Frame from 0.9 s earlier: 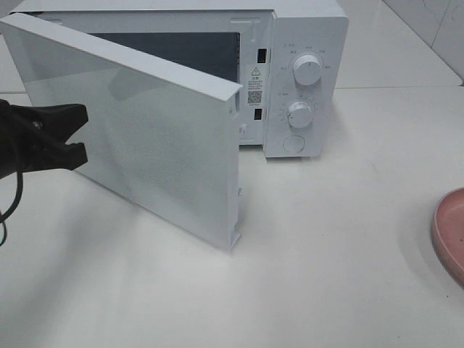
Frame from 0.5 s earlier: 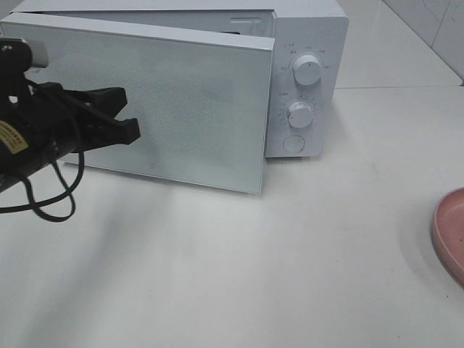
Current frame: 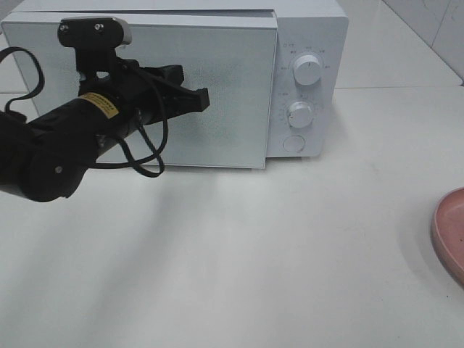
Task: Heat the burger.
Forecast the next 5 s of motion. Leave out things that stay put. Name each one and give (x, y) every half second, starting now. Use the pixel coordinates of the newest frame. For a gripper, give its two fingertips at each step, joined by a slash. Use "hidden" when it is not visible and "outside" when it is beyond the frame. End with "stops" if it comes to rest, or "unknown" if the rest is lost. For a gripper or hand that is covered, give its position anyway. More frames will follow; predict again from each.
black robot gripper: (181, 74)/(207, 99) (219, 73)/(246, 97) (226, 69)/(255, 96) (206, 97)/(237, 117) (173, 145)/(179, 175) (56, 160)/(63, 181) outside outside outside outside outside

